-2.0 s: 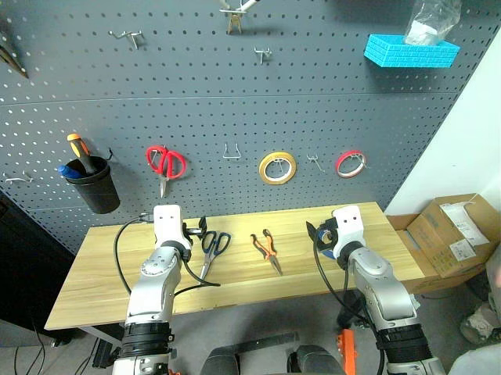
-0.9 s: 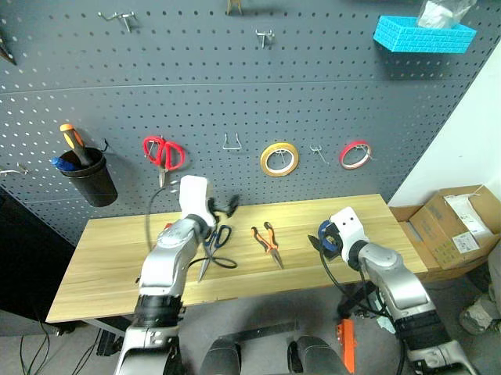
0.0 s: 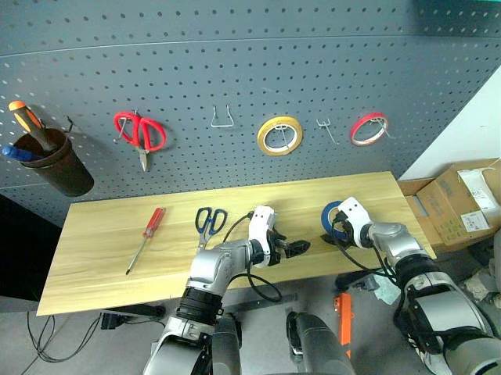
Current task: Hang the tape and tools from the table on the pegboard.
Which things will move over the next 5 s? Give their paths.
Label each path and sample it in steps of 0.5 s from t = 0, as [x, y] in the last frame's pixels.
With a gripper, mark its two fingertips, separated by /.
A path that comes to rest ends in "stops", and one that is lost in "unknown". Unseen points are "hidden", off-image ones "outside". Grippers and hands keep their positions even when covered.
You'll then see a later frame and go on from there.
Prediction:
blue tape roll: [337, 220] [338, 201] [339, 179] [341, 156] [318, 170] [315, 170] [302, 166] [318, 154] [326, 148] stops
orange and black pliers: hidden hidden hidden [265, 241] [265, 245] [265, 245] [261, 244] [267, 238] [270, 234] stops
blue-handled scissors: [207, 230] [207, 235] [207, 241] [207, 246] [206, 248] [207, 249] [204, 248] [209, 239] [210, 233] stops
red-handled screwdriver: [147, 237] hidden hidden hidden hidden hidden [147, 255] [151, 244] [151, 238] stops
left gripper: [276, 224]/[310, 244] [275, 210]/[301, 225] [272, 192]/[287, 200] [269, 173]/[274, 176] [271, 168]/[275, 170] [268, 173]/[272, 175] [211, 232]/[250, 240] [206, 246]/[244, 250] [202, 244]/[239, 247] [204, 242]/[241, 245] [206, 240]/[244, 243]
right gripper: [321, 237]/[344, 219] [321, 218]/[339, 204] [320, 197]/[332, 187] [319, 176]/[326, 169] [305, 190]/[312, 183] [301, 202]/[335, 187] [278, 242]/[305, 223] [269, 248]/[293, 231] [261, 248]/[282, 232] [263, 244]/[279, 232] [265, 239]/[276, 233]

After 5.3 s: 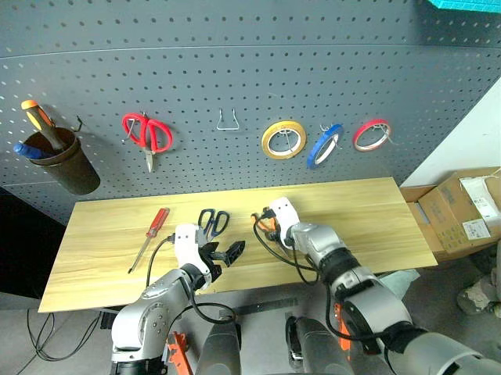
blue tape roll: [324, 146] [328, 149] [330, 153] [327, 157] [334, 160] [343, 161] [356, 163] stops
orange and black pliers: [271, 232] [249, 154] [238, 57] [240, 84] [239, 84] [246, 83] [253, 101] [261, 81] [268, 83] [266, 97] [271, 112]
blue-handled scissors: [211, 231] [212, 233] [213, 236] [215, 237] [220, 235] [226, 233] [235, 230] stops
red-handled screwdriver: [150, 237] hidden hidden hidden hidden [174, 229] [181, 225] stops
left gripper: [207, 239]/[245, 241] [212, 200]/[234, 201] [221, 161]/[225, 161] [216, 167]/[221, 167] [215, 166]/[220, 166] [204, 175]/[209, 176] [197, 183]/[202, 184] [206, 178]/[211, 179] stops
right gripper: [266, 237]/[275, 233] [247, 166]/[256, 161] [234, 75]/[243, 71] [235, 98]/[243, 95] [233, 98]/[242, 95] [241, 98]/[249, 95] [248, 114]/[256, 112] [256, 98]/[264, 95] [263, 101]/[271, 99] [261, 115]/[269, 112] [254, 119]/[287, 115]

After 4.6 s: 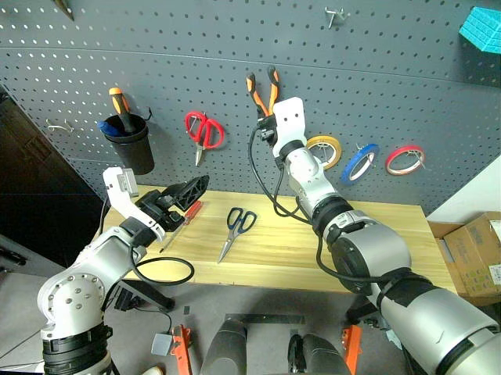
blue tape roll: [360, 163] [360, 163] [349, 160] [337, 157] [328, 152] [324, 151] stops
orange and black pliers: [265, 100] [272, 116] [263, 120] [254, 123] [245, 121] [240, 120] stops
blue-handled scissors: [236, 230] [236, 230] [229, 232] [222, 234] [216, 234] [216, 236] [217, 238] [214, 245] stops
red-handled screwdriver: [183, 223] [183, 223] hidden hidden [157, 236] stops
left gripper: [205, 176]/[209, 177] [207, 175]/[211, 176] [193, 202]/[212, 204] [179, 229]/[214, 233] [184, 239]/[217, 243] [197, 241]/[221, 245] [204, 245]/[216, 247] [189, 237]/[204, 241] [178, 233]/[204, 237] [183, 238]/[211, 251] [188, 244]/[212, 258]
right gripper: [261, 118]/[268, 116] [252, 120]/[291, 115] [257, 177]/[284, 158] [262, 234]/[276, 201] [272, 262]/[278, 224] [273, 266]/[277, 228] [271, 265]/[276, 226] [256, 238]/[271, 201] [247, 241]/[262, 205] [246, 263]/[258, 225] [248, 268]/[259, 230]

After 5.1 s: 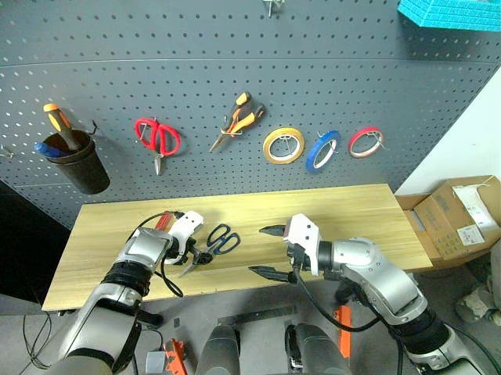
blue tape roll: [323, 152] [322, 151] [321, 151] [330, 159] [333, 166] [330, 169] [330, 168] [329, 168] [329, 168] hidden [317, 165]
orange and black pliers: [239, 120] [237, 120] [235, 120] [250, 127] [256, 135] [256, 138] [254, 138] [254, 138] [254, 138] [251, 138] [240, 138]
blue-handled scissors: [214, 246] [214, 248] [210, 234] [187, 200] [163, 159] [168, 155] [176, 158] [177, 166] [177, 168] [180, 160] [165, 164]
red-handled screwdriver: [155, 237] [153, 238] [152, 239] hidden [168, 239] [168, 241] [168, 242] [168, 242] [167, 242] [165, 243] [158, 248]
left gripper: [189, 245]/[211, 259] [200, 251]/[207, 256] [197, 237]/[203, 241] [177, 212]/[182, 213] [155, 171]/[160, 173] [161, 164]/[167, 166] [168, 168]/[174, 170] [170, 177]/[176, 179] [171, 177]/[176, 179] [157, 170]/[185, 172] [141, 225]/[182, 229]
right gripper: [248, 267]/[259, 230] [249, 266]/[261, 230] [244, 256]/[258, 220] [226, 185]/[250, 159] [226, 176]/[250, 149] [231, 173]/[255, 149] [234, 178]/[259, 152] [233, 179]/[258, 153] [236, 179]/[261, 154] [237, 180]/[263, 155] [229, 202]/[255, 175]

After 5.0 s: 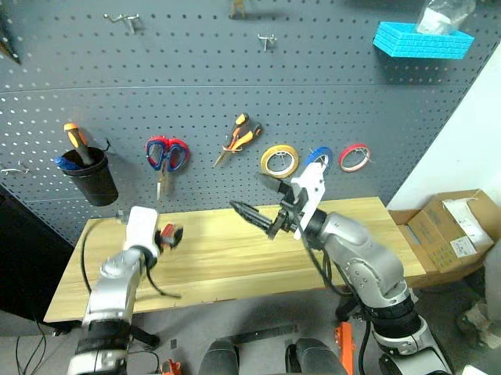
blue tape roll: [317, 165] [324, 148] [326, 133] [323, 129] [324, 129] [324, 141] [332, 155] [338, 165] [334, 168] [333, 170] [326, 171]
orange and black pliers: [240, 138] [238, 116] [231, 98] [225, 94] [227, 94] [235, 108] [252, 120] [260, 130] [259, 135] [259, 137] [253, 142]
blue-handled scissors: [165, 164] [153, 146] [142, 131] [135, 130] [134, 129] [148, 137] [172, 142] [186, 148] [186, 153] [186, 155] [183, 162]
red-handled screwdriver: [158, 248] [153, 236] [146, 229] [144, 227] [155, 227] [134, 215] [103, 150] [95, 66] [103, 118] [121, 141] [120, 150]
left gripper: [141, 225]/[182, 229] [138, 221]/[175, 224] [139, 216]/[172, 219] [140, 214]/[167, 217] [155, 213]/[164, 216] [131, 207]/[139, 208] [99, 143]/[106, 143] [90, 59]/[98, 59] [99, 112]/[106, 112] [84, 128]/[132, 127] [176, 184]/[221, 182]
right gripper: [229, 202]/[255, 175] [199, 226]/[222, 194] [202, 230]/[223, 198] [211, 230]/[234, 198] [214, 223]/[236, 194] [205, 201]/[228, 172] [193, 177]/[219, 148] [192, 154]/[219, 126] [204, 153]/[232, 127] [207, 155]/[235, 129] [272, 185]/[307, 173]

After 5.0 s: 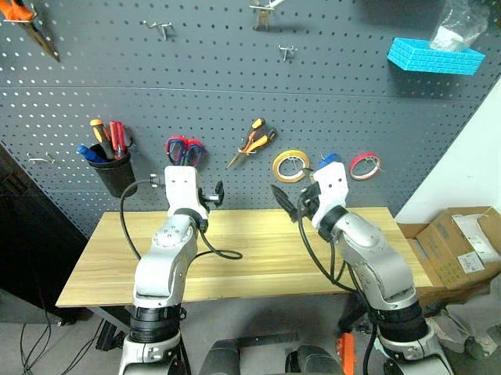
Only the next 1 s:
blue tape roll: [326, 171] [319, 173] [315, 173]
orange and black pliers: [253, 142] [247, 145] [242, 146]
blue-handled scissors: [183, 162] [180, 168] [173, 170]
red-handled screwdriver: [120, 150] [114, 157] [106, 159]
left gripper: [176, 184]/[221, 182] [149, 217]/[193, 215] [153, 216]/[196, 214]
right gripper: [272, 185]/[307, 173] [319, 216]/[359, 214] [314, 214]/[354, 212]

